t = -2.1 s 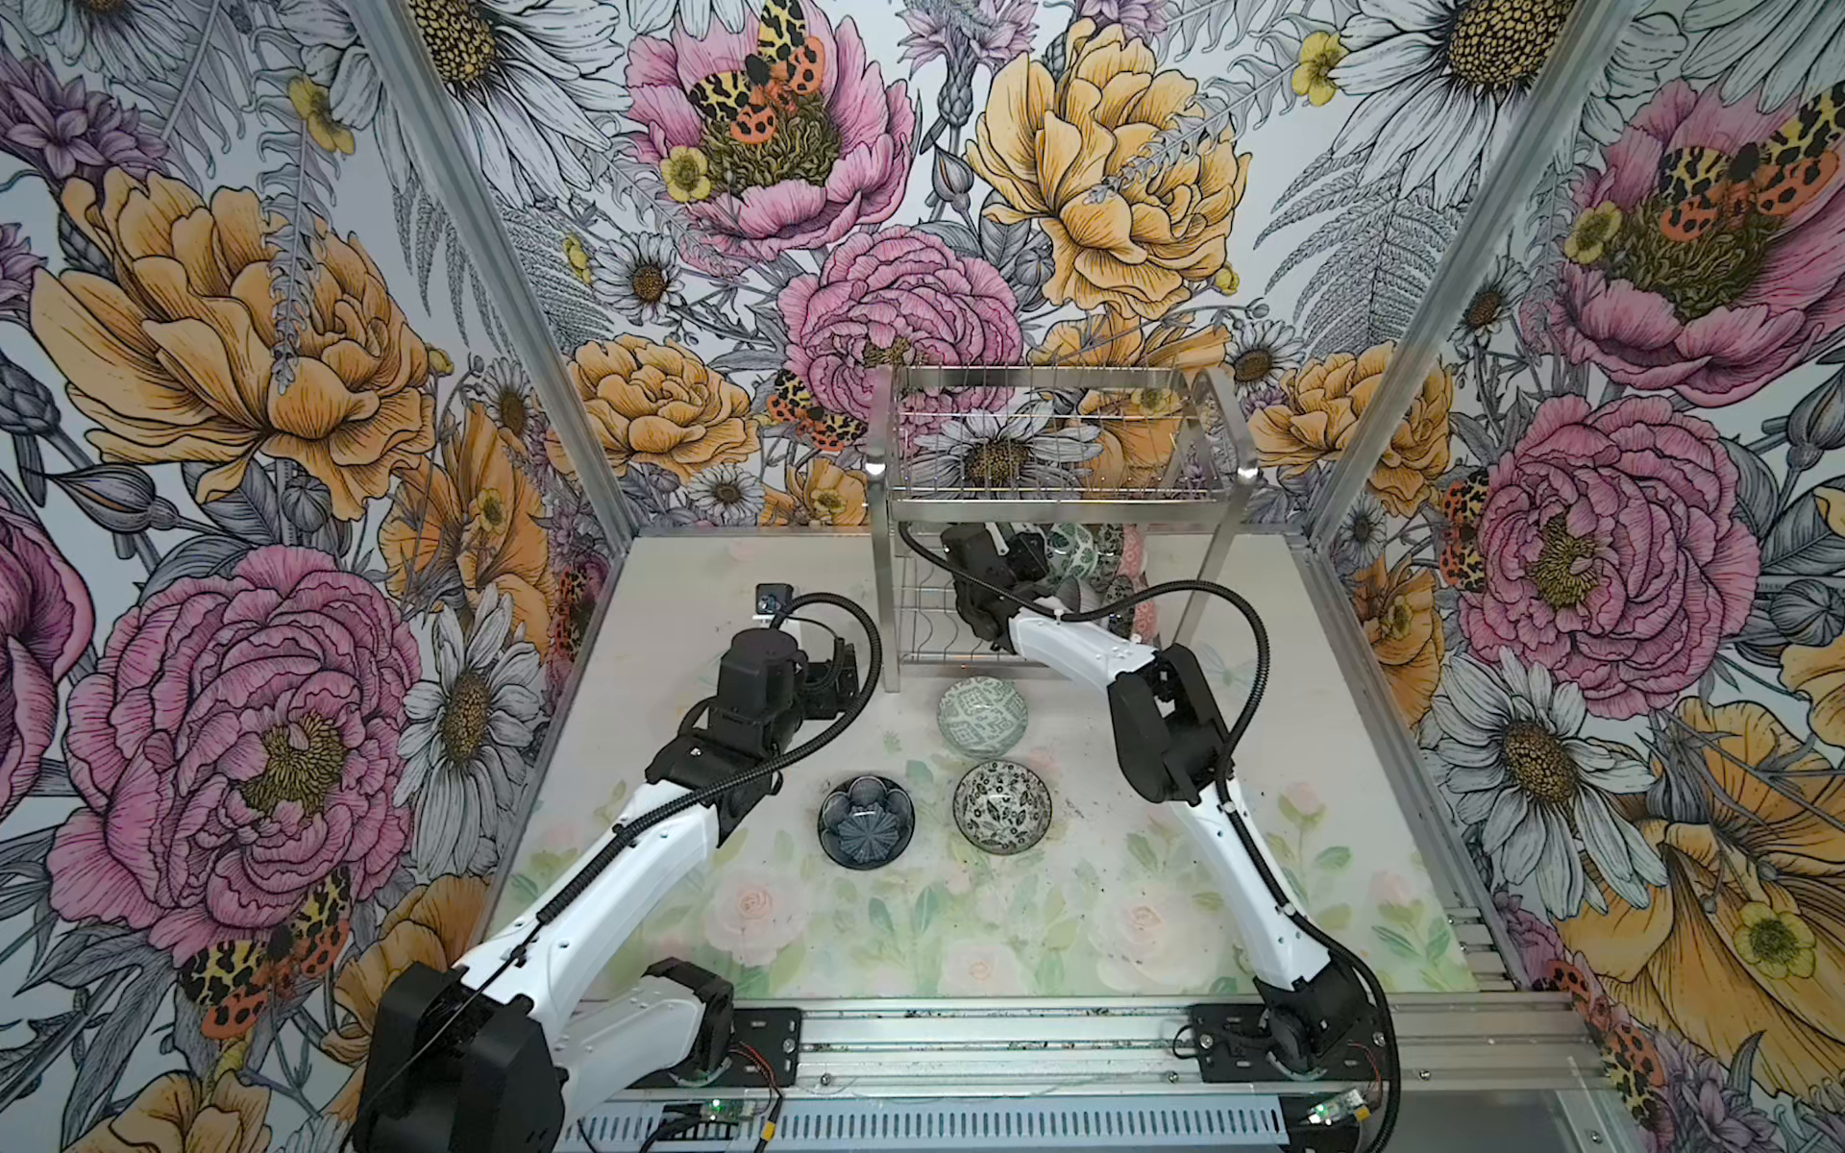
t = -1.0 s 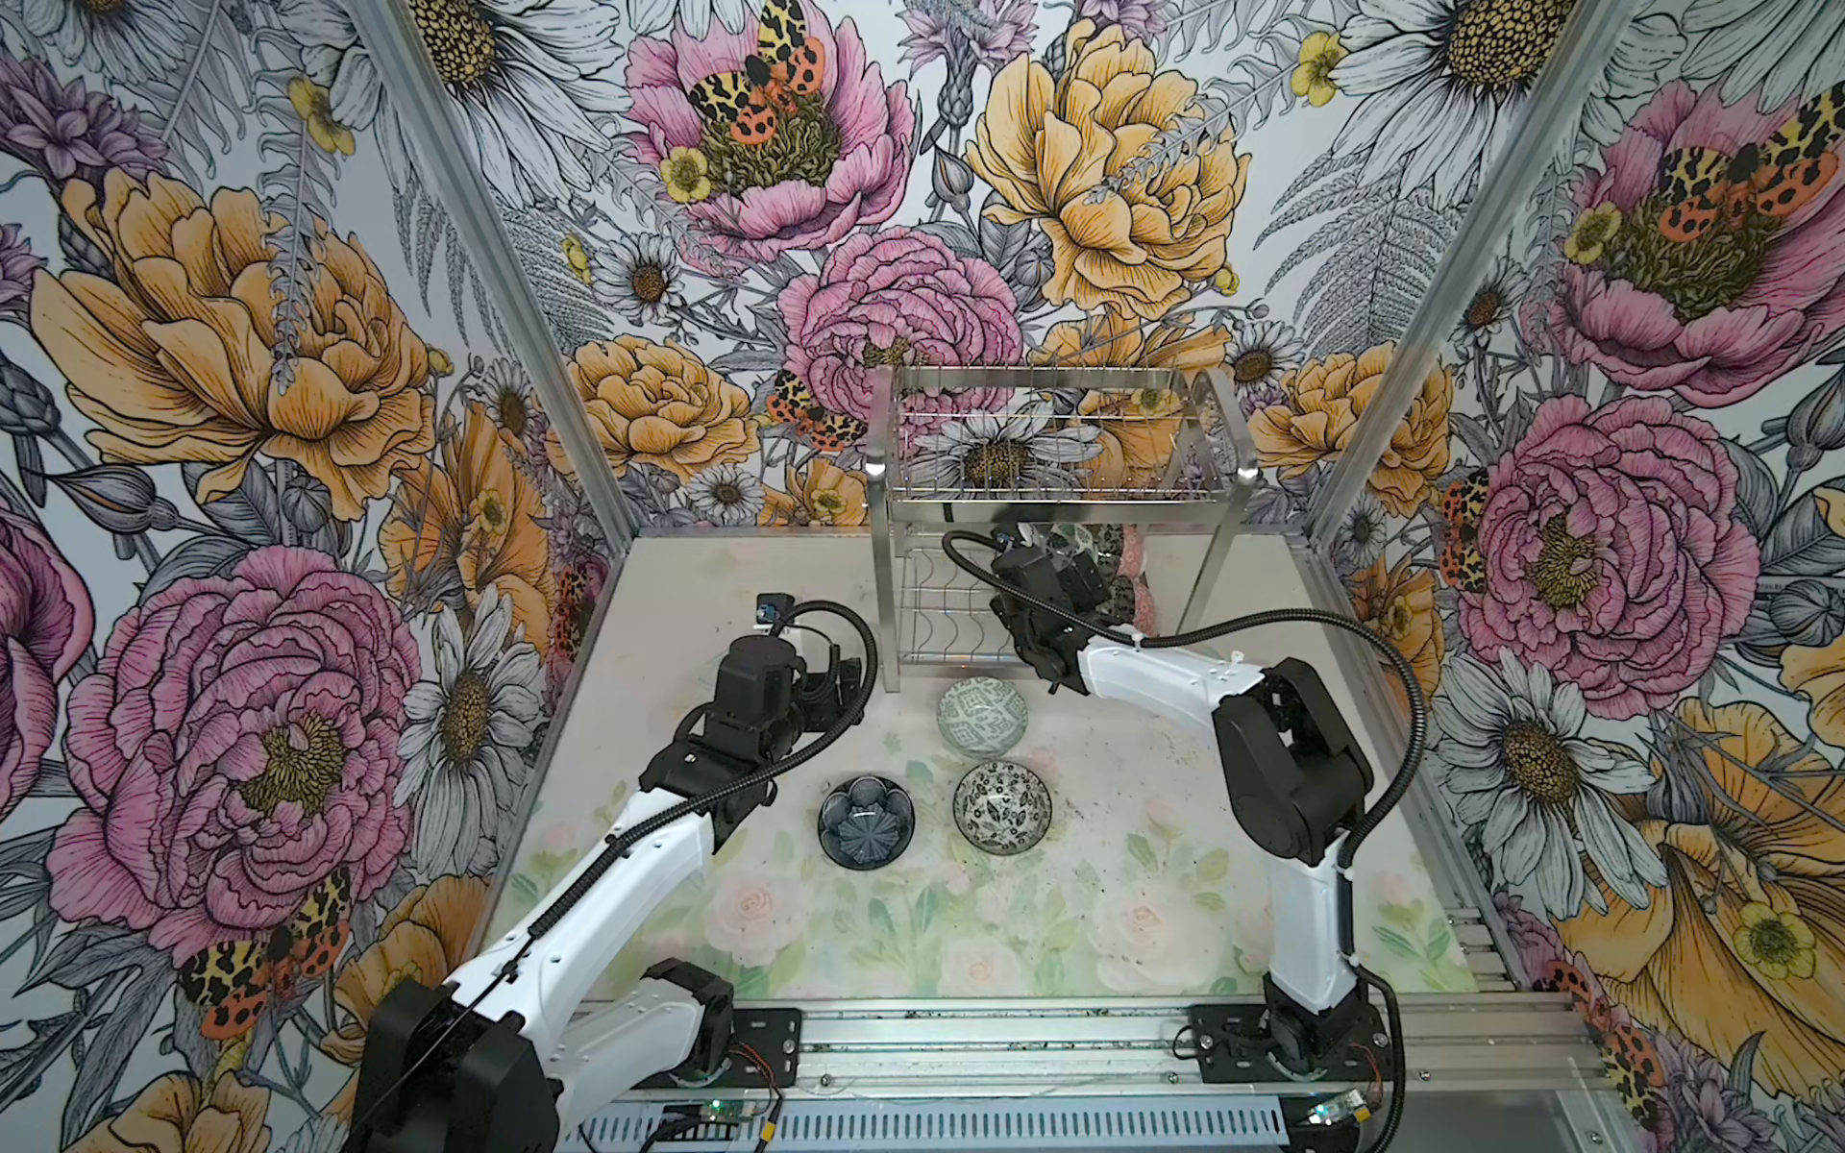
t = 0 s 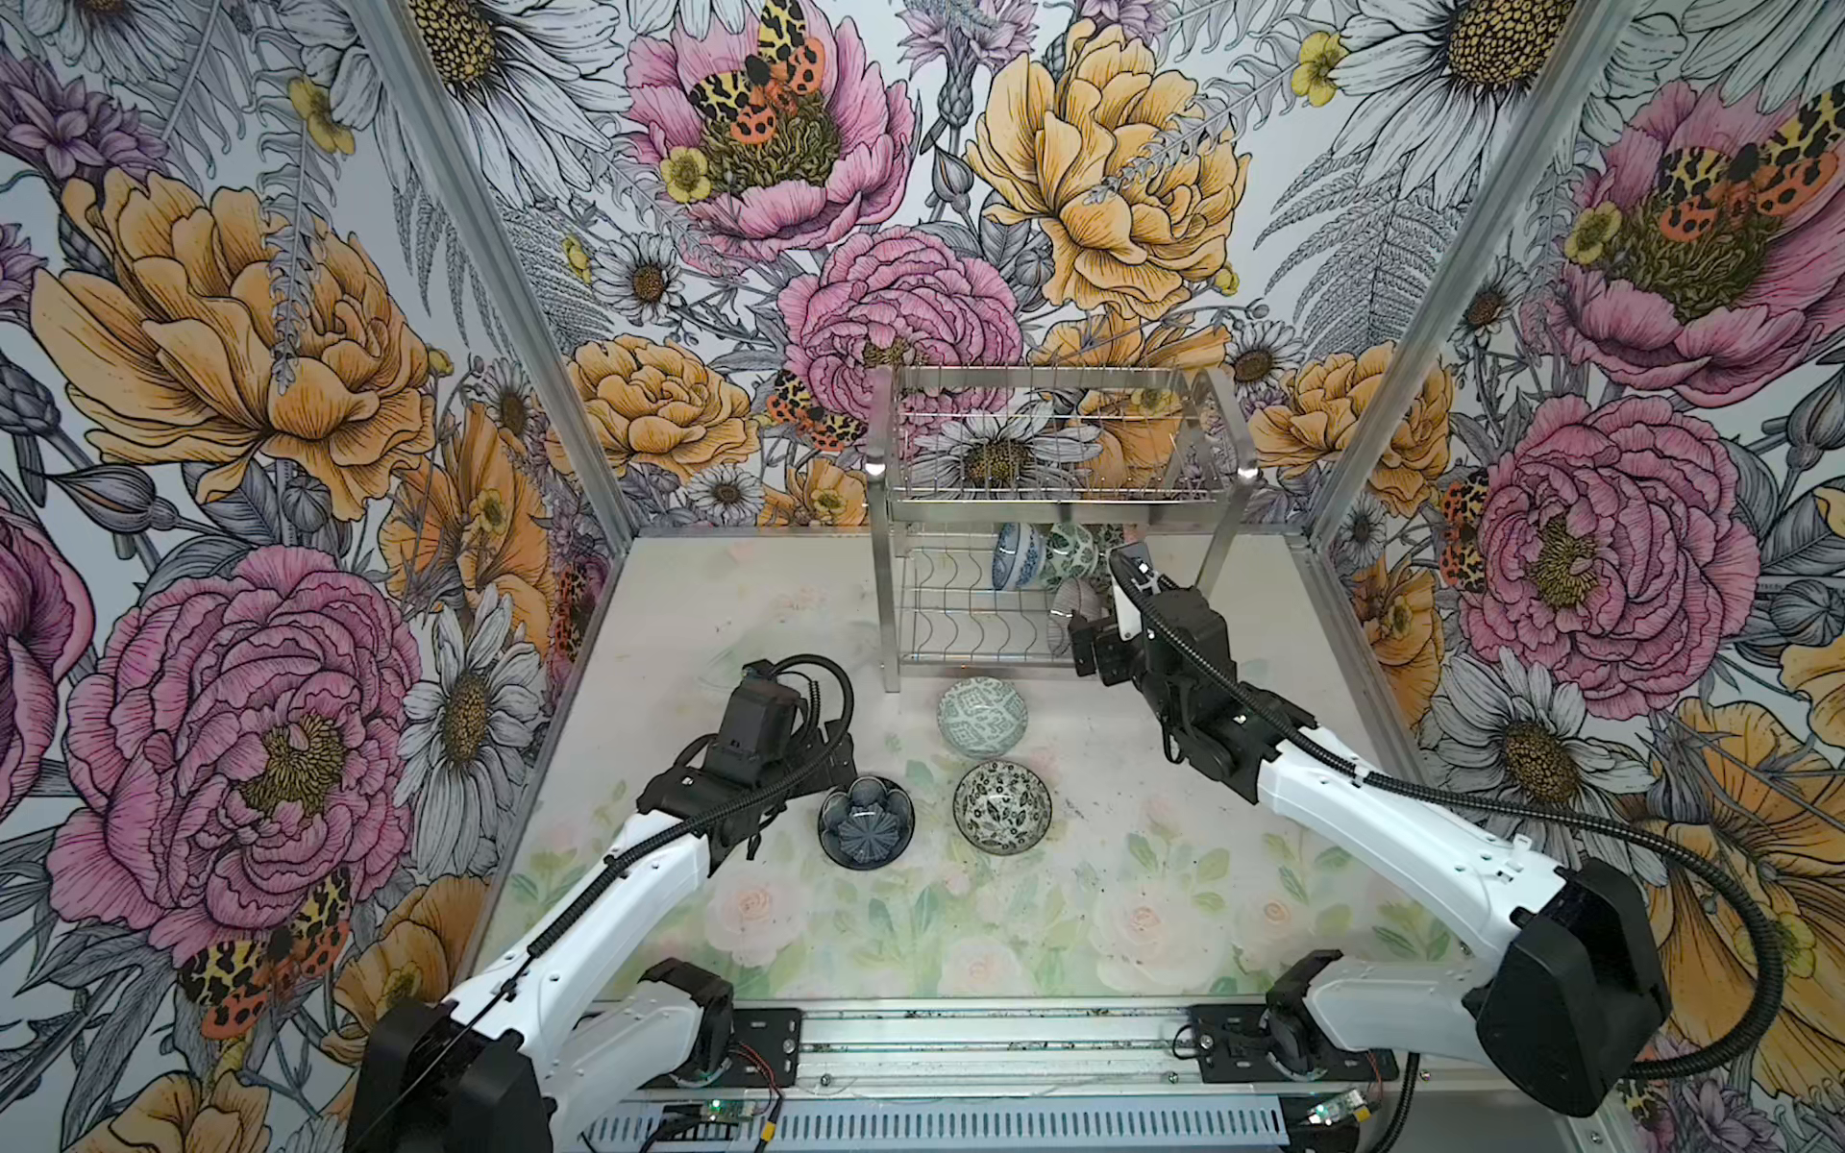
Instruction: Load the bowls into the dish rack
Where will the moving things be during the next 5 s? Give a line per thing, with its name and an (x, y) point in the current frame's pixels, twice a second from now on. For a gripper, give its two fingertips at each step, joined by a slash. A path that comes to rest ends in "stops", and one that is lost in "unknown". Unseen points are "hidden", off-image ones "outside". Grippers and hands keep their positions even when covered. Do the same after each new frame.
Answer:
dark blue bowl: (865, 822) (865, 822) (866, 819) (870, 809) (905, 731) (960, 677) (981, 655) (986, 649) (988, 647) (1015, 620) hidden
robot's left gripper: (777, 761)/(850, 742) (780, 814)/(848, 785) (813, 825)/(850, 810) (832, 817)/(836, 815) (842, 729)/(846, 728) (922, 667)/(927, 668) (945, 632)/(950, 633) (947, 630)/(952, 631) (911, 617)/(961, 626) (793, 606)/(878, 608) (781, 619)/(866, 620)
robot's right gripper: (1074, 614)/(1153, 591) (1078, 623)/(1157, 601) (1078, 624)/(1156, 604) (1080, 629)/(1158, 608) (1078, 629)/(1155, 609) (1032, 641)/(1102, 617) (1003, 652)/(1057, 636) (1011, 634)/(1019, 632) (1023, 635)/(1027, 634) (1056, 604)/(1061, 603) (1058, 595)/(1062, 593)

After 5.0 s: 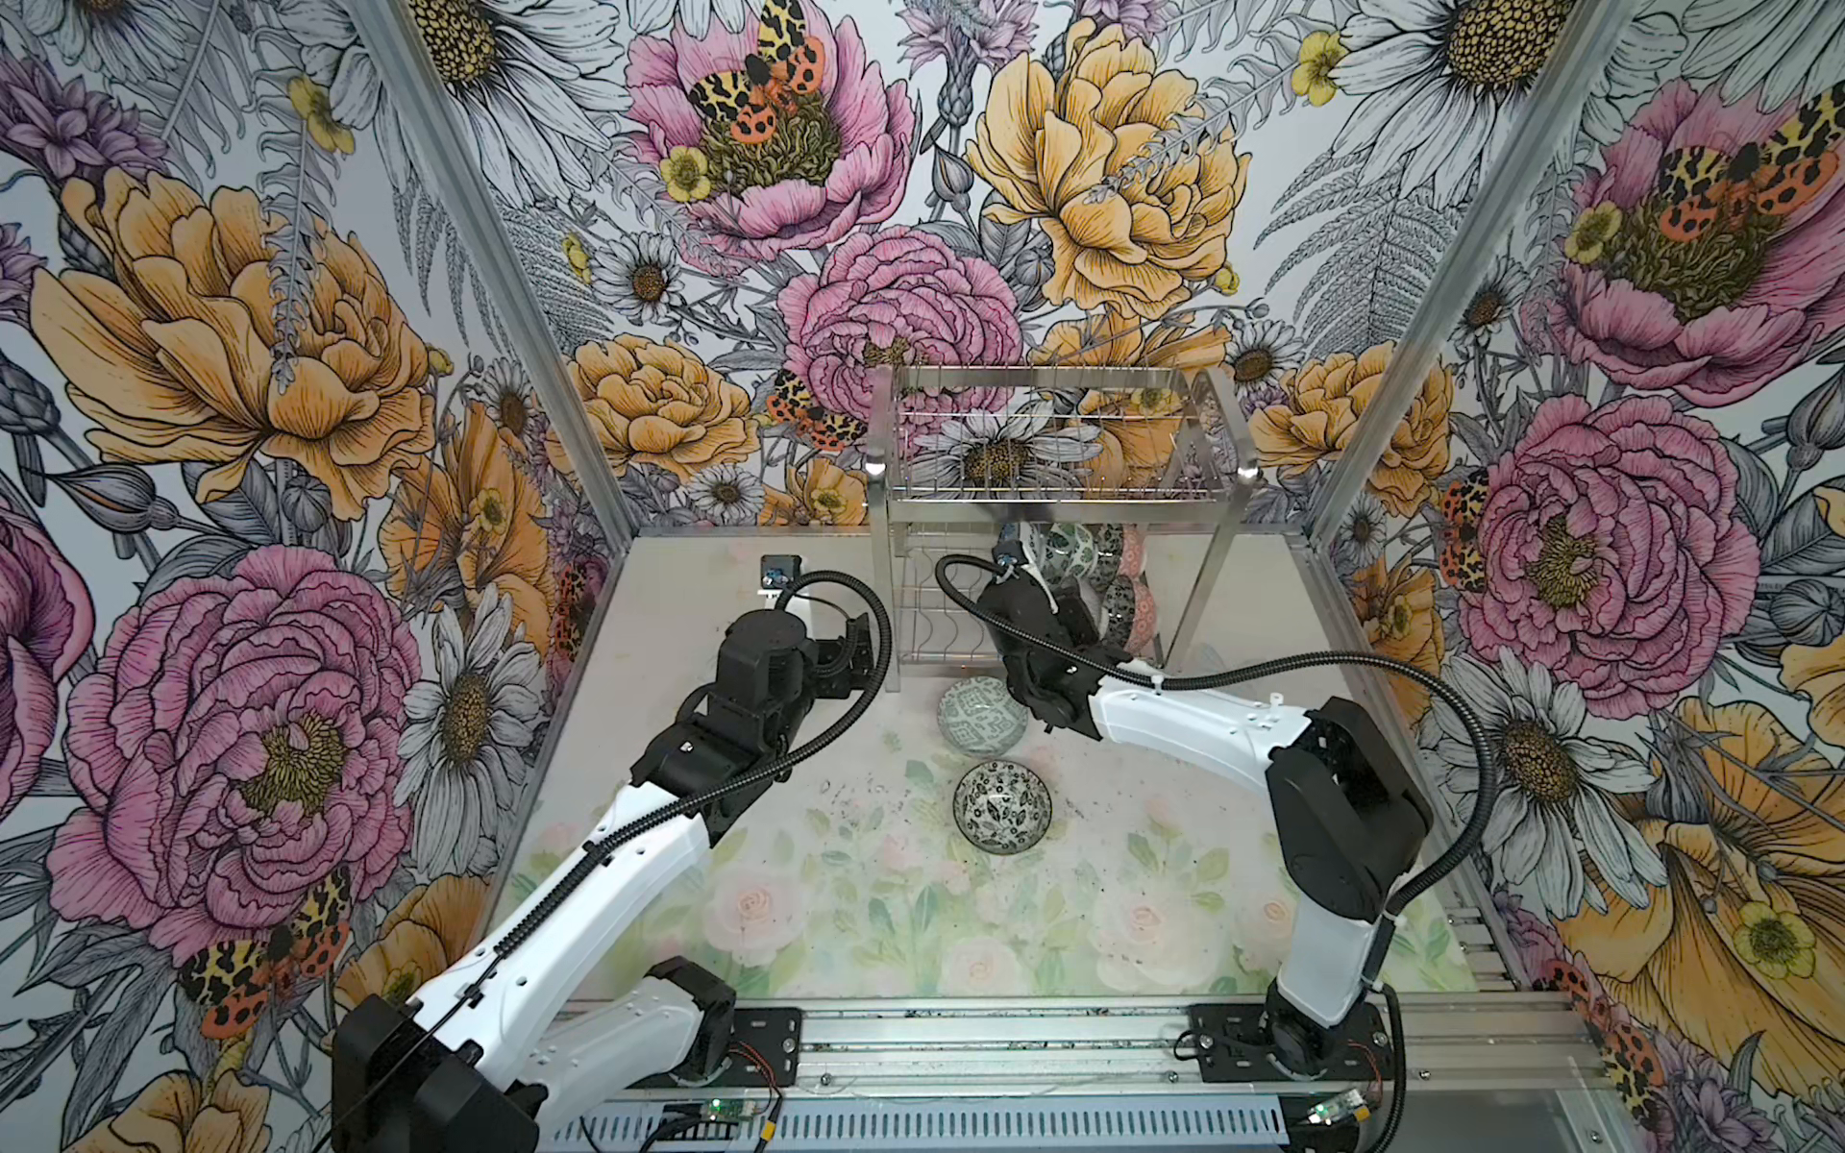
robot's left gripper: (782, 618)/(866, 620) (781, 621)/(864, 622) (780, 622)/(863, 623) (779, 622)/(862, 623) (780, 627)/(862, 628) (778, 635)/(860, 636) (773, 637)/(855, 636) (768, 636)/(851, 634) (774, 640)/(856, 640) (841, 674)/(915, 683) (903, 694)/(970, 701)
robot's right gripper: (1058, 594)/(1062, 592) (1049, 583)/(1052, 581) (1050, 578)/(1053, 576) (1045, 581)/(1048, 579) (1042, 580)/(1045, 578) (1031, 584)/(1038, 578) (1026, 591)/(1036, 582) (1005, 604)/(1043, 574) (1006, 612)/(1070, 574) (1057, 620)/(1134, 592) (1067, 614)/(1145, 590)

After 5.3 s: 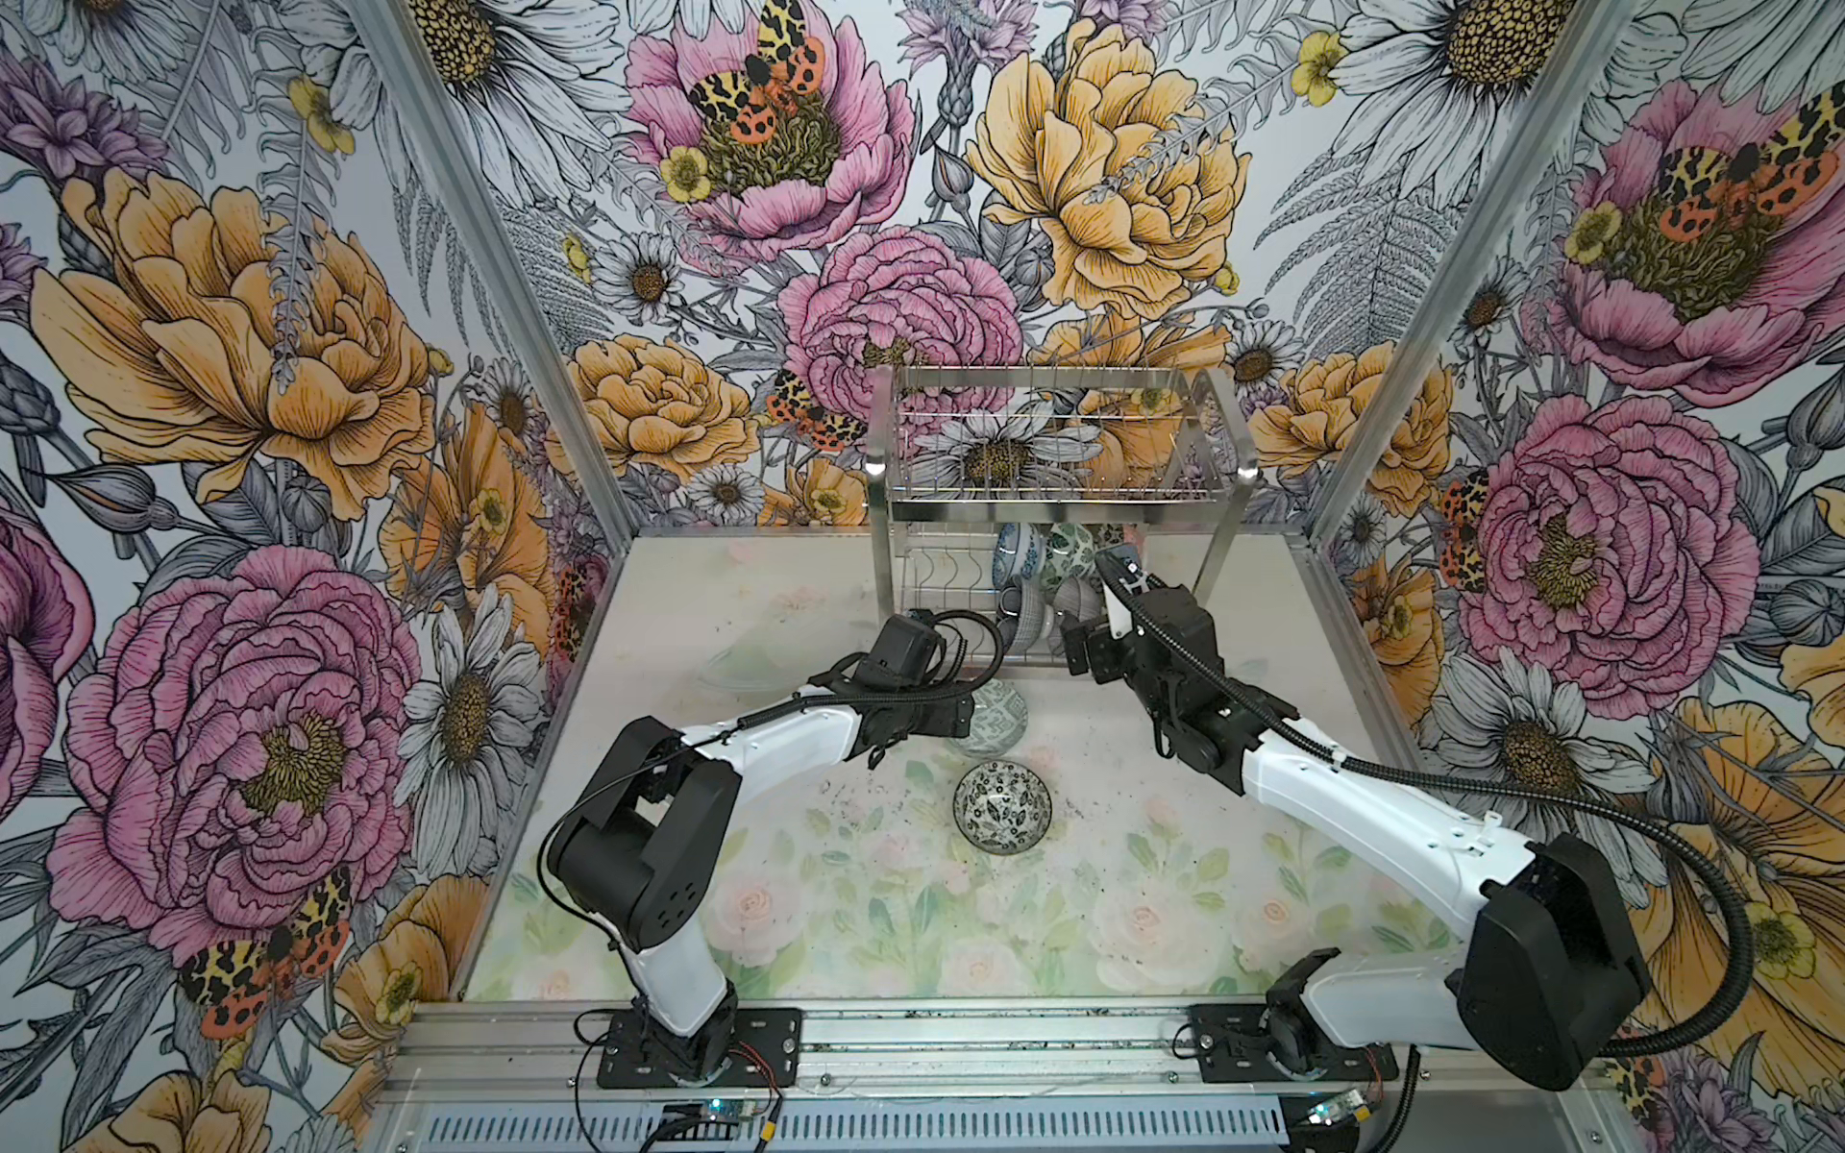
pale green bowl: (983, 715) (983, 715) (988, 717) (978, 691) (961, 652) (953, 620) (965, 614) (963, 614) (968, 615) (983, 617) hidden
robot's left gripper: (916, 703)/(974, 708) (932, 716)/(966, 718) (949, 715)/(952, 715) (933, 701)/(937, 701) (907, 649)/(912, 649) (914, 610)/(919, 610) (918, 599)/(923, 599) (915, 604)/(920, 604) (844, 598)/(915, 606) (736, 614)/(823, 609) (744, 626)/(827, 620)
robot's right gripper: (1069, 614)/(1146, 591) (1071, 616)/(1148, 594) (1073, 616)/(1150, 594) (1080, 618)/(1158, 597) (1046, 624)/(1122, 597) (993, 618)/(1062, 591) (989, 606)/(1022, 596) (992, 597)/(998, 595) (998, 594)/(1003, 592) (1011, 603)/(1016, 600) (990, 578)/(995, 575)

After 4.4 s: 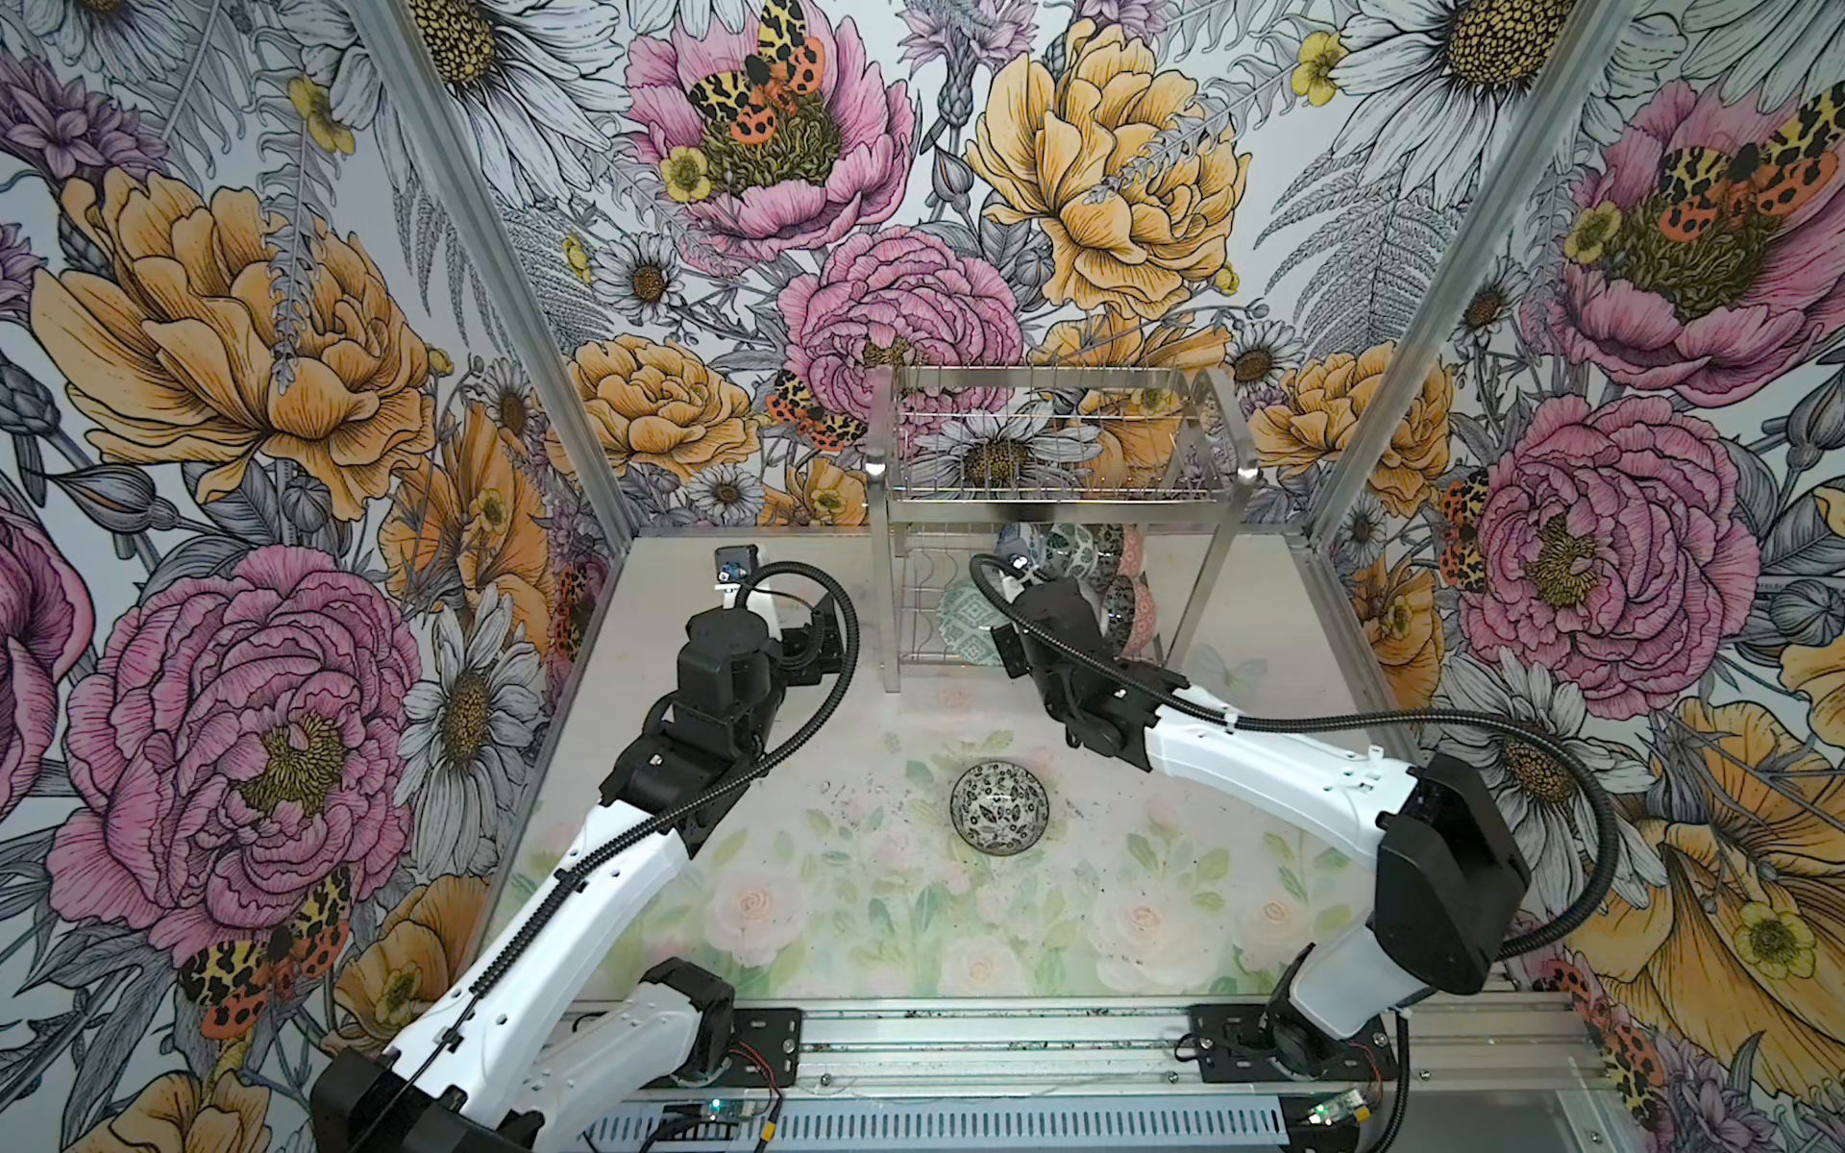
pale green bowl: (983, 617) hidden hidden hidden hidden hidden hidden hidden hidden hidden (972, 551)
robot's left gripper: (744, 603)/(832, 599) (741, 625)/(825, 619) (742, 626)/(826, 619) (744, 627)/(828, 621) (743, 628)/(826, 621) (743, 630)/(826, 623) (744, 635)/(826, 629) stops
robot's right gripper: (1020, 596)/(1026, 594) (993, 587)/(998, 584) (1000, 554)/(1004, 552) (999, 529)/(1003, 526) (996, 523)/(1000, 521) (991, 515)/(994, 513) (992, 514)/(996, 512) (991, 521)/(999, 516) (987, 524)/(997, 518) (973, 530)/(987, 521) (965, 541)/(983, 528)

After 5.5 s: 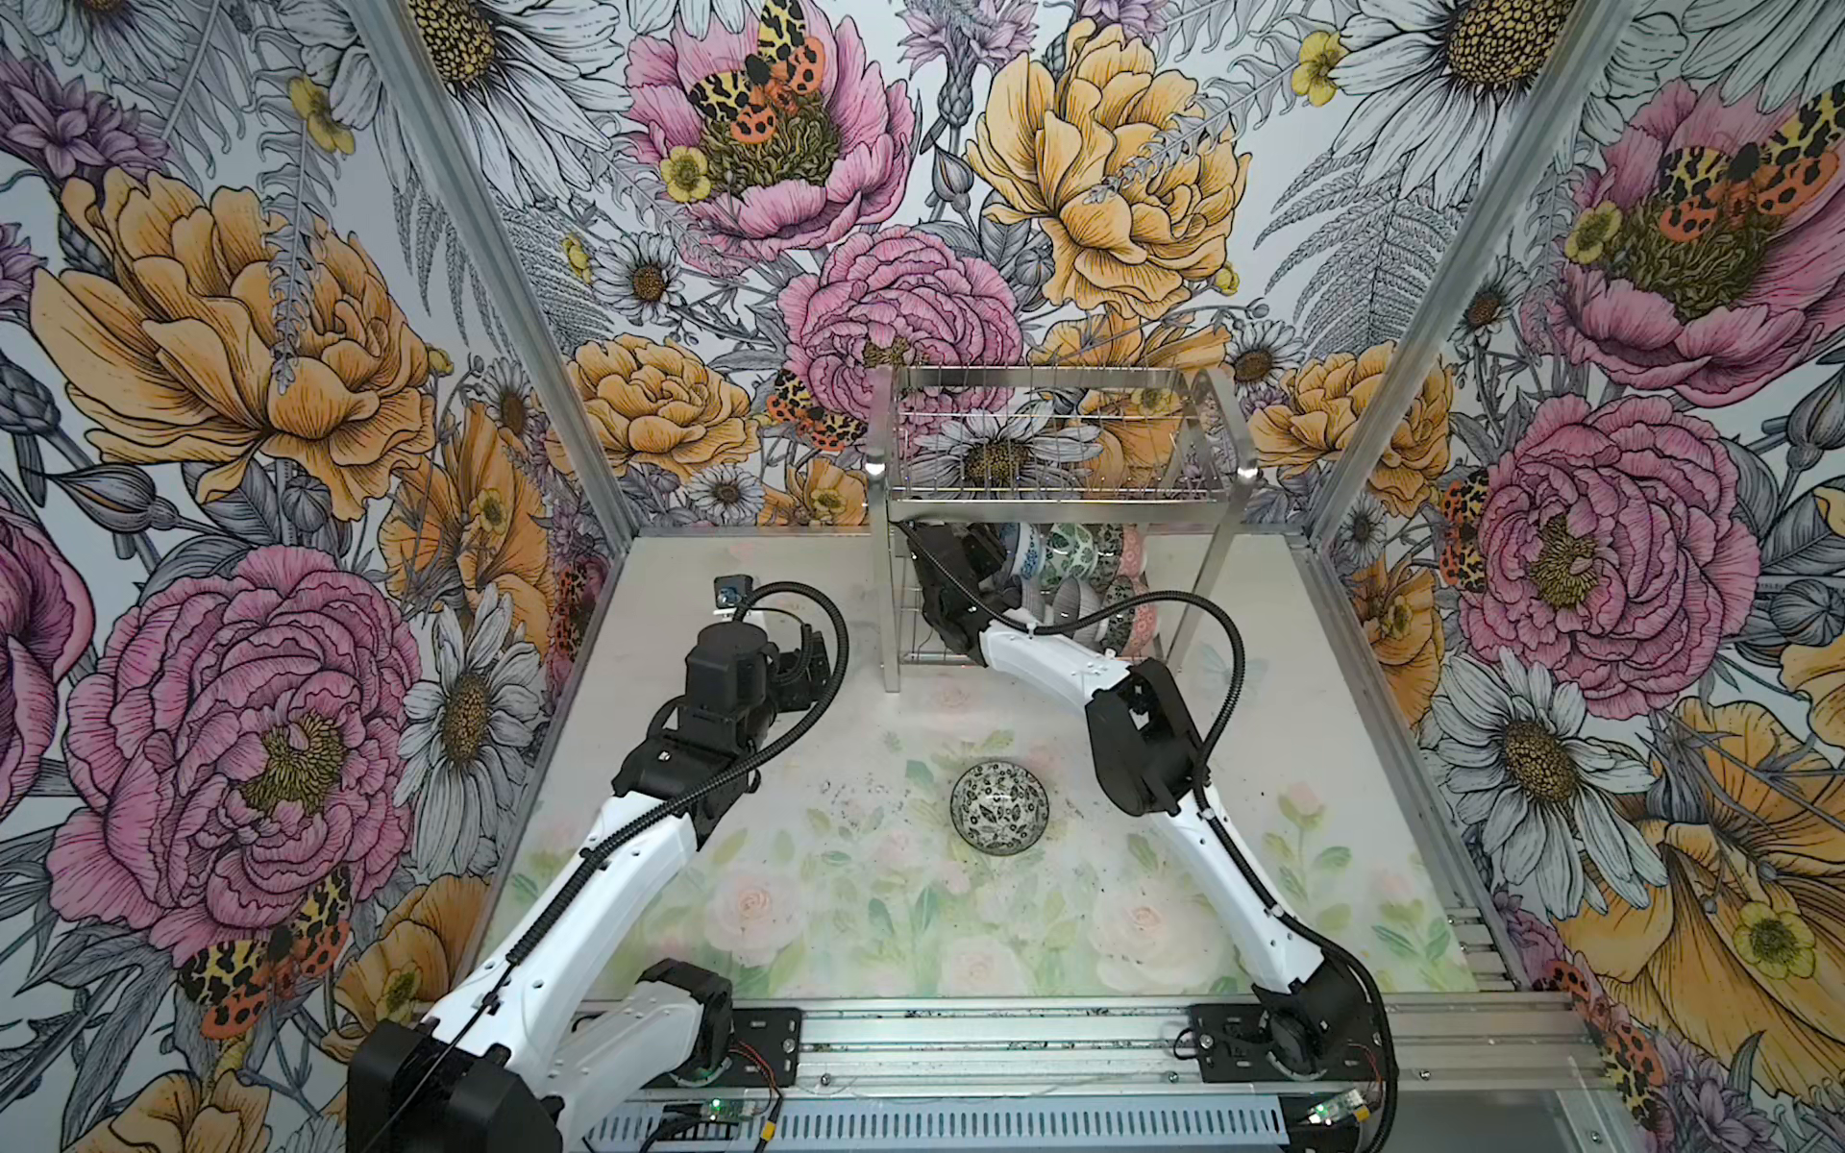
black and white patterned bowl: (1000, 807) (1000, 807) (1000, 807) (1000, 807) (1000, 807) (1000, 807) (1000, 807) (994, 799) (972, 754) (946, 634) (948, 626)
robot's left gripper: (738, 646)/(819, 638) (741, 647)/(821, 638) (747, 651)/(828, 644) (800, 662)/(879, 667) (888, 720)/(960, 738) (925, 771)/(991, 791) (937, 795)/(978, 809) (963, 796)/(967, 797) (918, 719)/(923, 720) (896, 624)/(901, 624) (904, 604)/(909, 604)
robot's right gripper: (958, 542)/(988, 521) (957, 548)/(1008, 513) (982, 584)/(1040, 545) (1009, 625)/(1077, 588) (1060, 617)/(1138, 592) (1068, 623)/(1146, 601) (1070, 622)/(1148, 600) (1072, 622)/(1149, 600) (1077, 621)/(1155, 600) (1021, 619)/(1094, 590) (981, 618)/(1031, 602)

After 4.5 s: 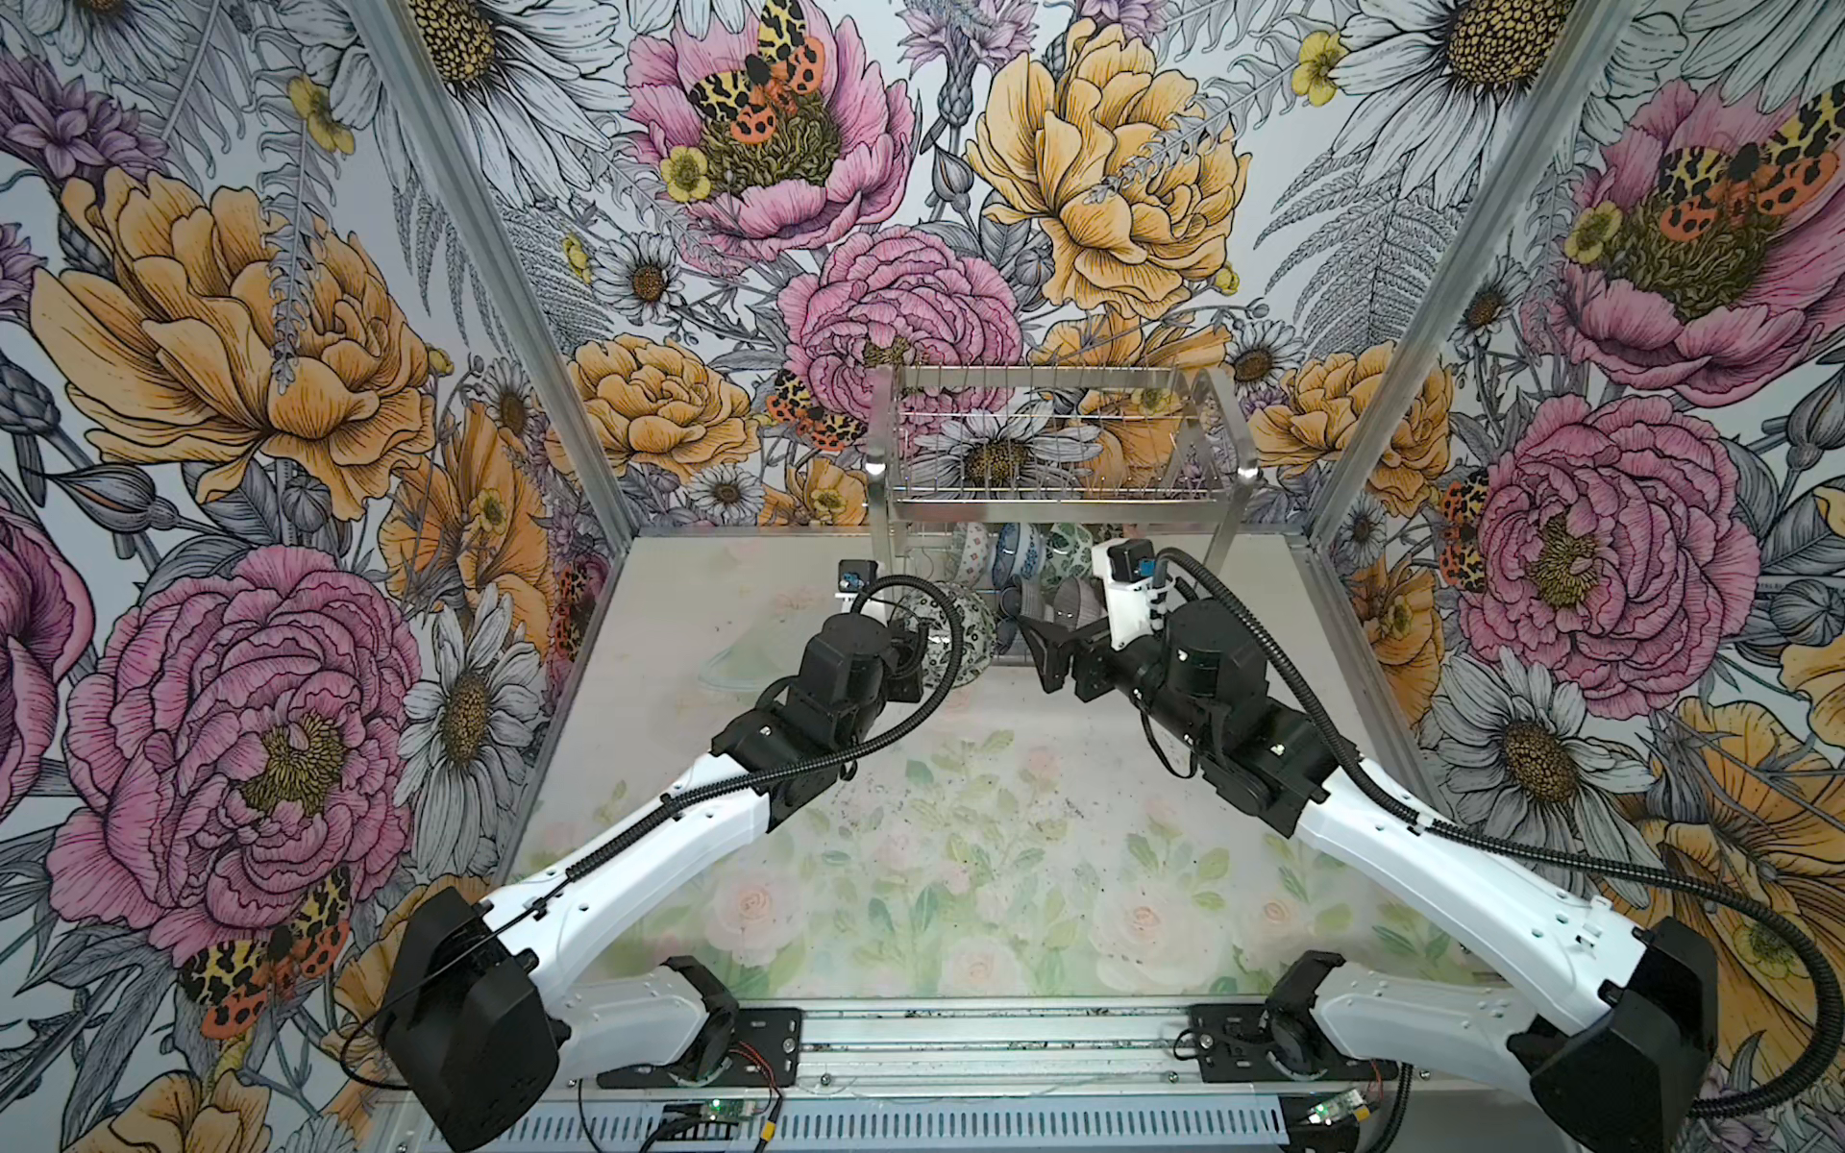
black and white patterned bowl: (946, 634) (948, 626) (950, 623) (951, 623) (979, 613) hidden hidden hidden hidden hidden hidden
robot's left gripper: (896, 623)/(901, 624) (904, 604)/(909, 604) (907, 603)/(913, 603) (906, 602)/(914, 603) (774, 585)/(863, 584) (742, 633)/(827, 627) stops
robot's right gripper: (1021, 619)/(1094, 590) (981, 618)/(1031, 602) (980, 596)/(992, 593) (985, 595)/(993, 593) (1019, 596)/(1025, 595) (1019, 586)/(1024, 584) (1005, 572)/(1010, 570) stops

